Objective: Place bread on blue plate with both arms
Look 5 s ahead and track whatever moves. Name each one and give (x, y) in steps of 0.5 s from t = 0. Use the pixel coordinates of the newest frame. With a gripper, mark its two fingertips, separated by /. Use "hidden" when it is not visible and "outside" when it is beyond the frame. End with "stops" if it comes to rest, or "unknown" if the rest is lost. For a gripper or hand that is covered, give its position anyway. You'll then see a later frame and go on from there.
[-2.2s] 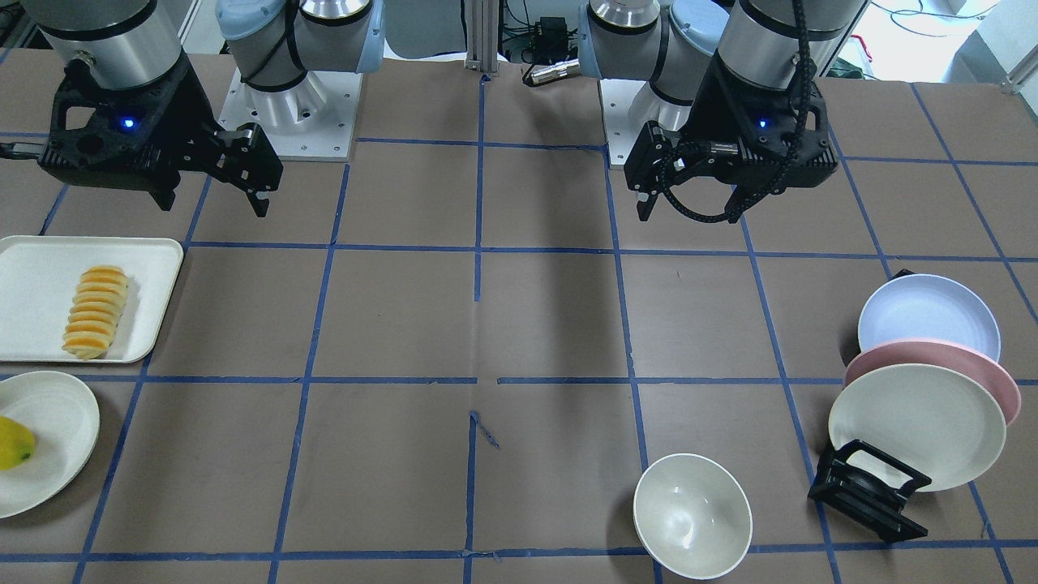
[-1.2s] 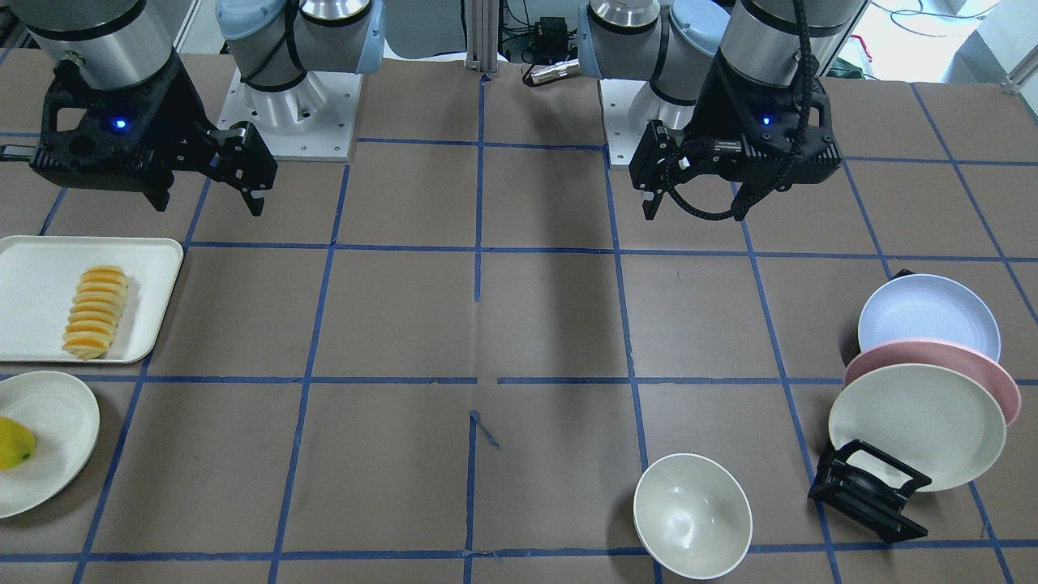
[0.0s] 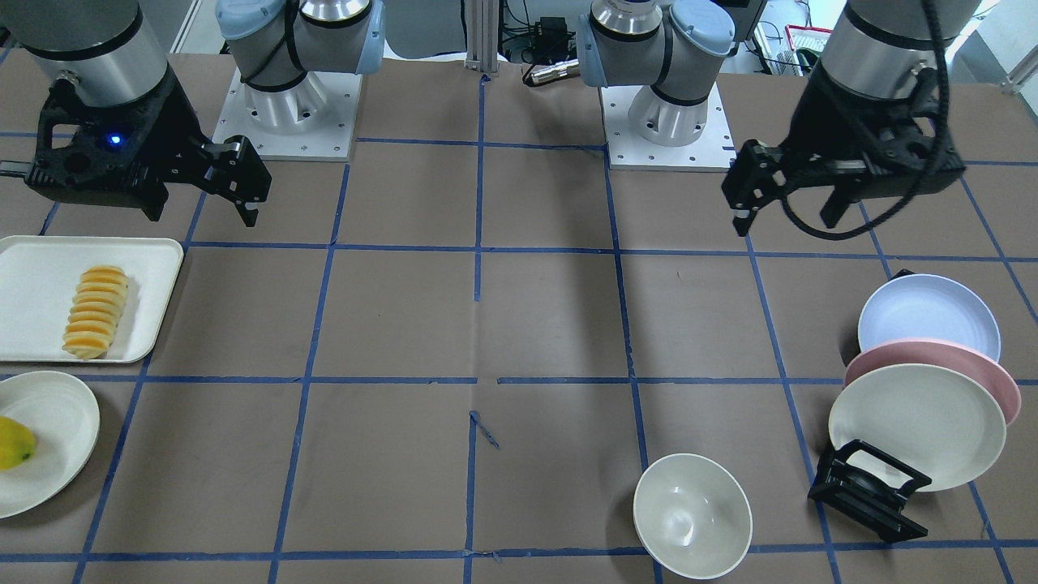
ridged yellow bread loaf: (96, 310) (96, 310) (96, 310) (96, 310) (96, 310) (96, 310) (96, 310) (96, 310) (96, 311) (76, 307) (52, 301)
blue plate: (928, 323) (928, 323) (928, 323) (928, 323) (927, 323) (919, 323) (935, 310) (949, 286) (927, 224) (757, 263) (548, 329)
robot's left gripper: (821, 223)/(741, 230) (999, 201)/(936, 231) outside/(1006, 243) (1012, 272)/(981, 307) (987, 291)/(957, 321) (970, 302)/(961, 309) (982, 292)/(982, 292) (1011, 243)/(1011, 243) (979, 170)/(979, 170) (814, 240)/(814, 240) (611, 327)/(611, 327)
robot's right gripper: (250, 220)/(163, 214) (186, 237)/(105, 227) (123, 279)/(50, 276) (105, 305)/(39, 308) (108, 316)/(45, 317) (114, 315)/(53, 316) (116, 315)/(55, 317) (125, 317)/(68, 319) (114, 319)/(85, 320) (77, 312)/(64, 312) (61, 310)/(47, 311)

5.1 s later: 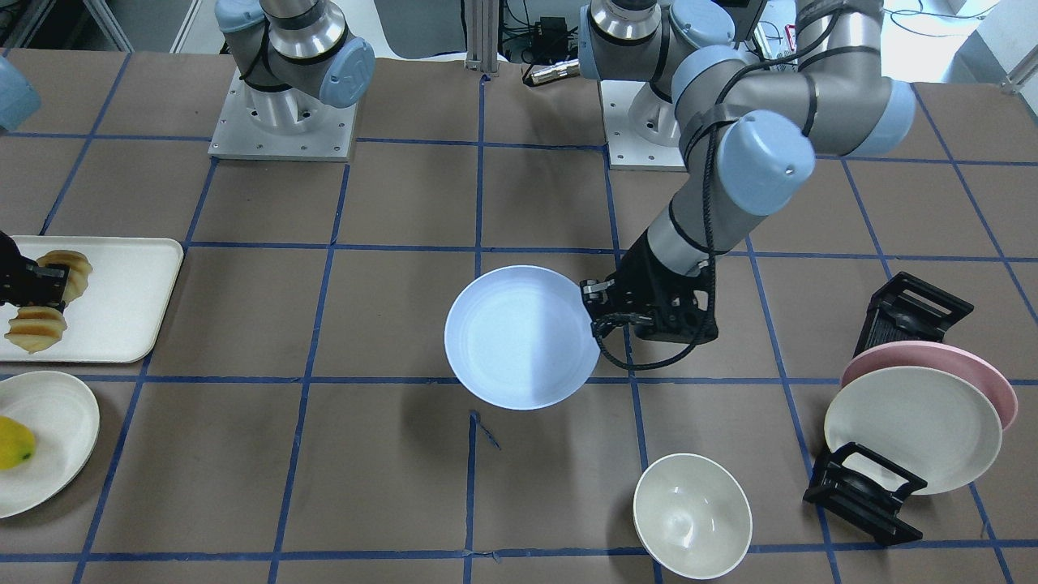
ridged yellow bread loaf: (49, 300) (103, 301) (158, 301) (230, 308) (349, 332) (461, 354) (465, 358) stops
blue plate: (521, 337) (500, 350) (480, 364) (465, 373) stops
robot's left gripper: (596, 333)/(596, 333) (532, 363)/(532, 363) (551, 375)/(525, 370) (588, 329)/(521, 315) (673, 218)/(597, 210) (701, 203)/(623, 198) (712, 217)/(632, 210) (721, 220)/(640, 210) stops
robot's right gripper: (60, 310)/(48, 310) (77, 311)/(67, 311) (162, 312)/(152, 313) (269, 314)/(259, 315) (405, 346)/(396, 346) (460, 361)/(451, 360) (477, 365)/(425, 361) (407, 348)/(338, 346) (316, 268)/(231, 268) (291, 248)/(205, 246) (283, 255)/(197, 252)

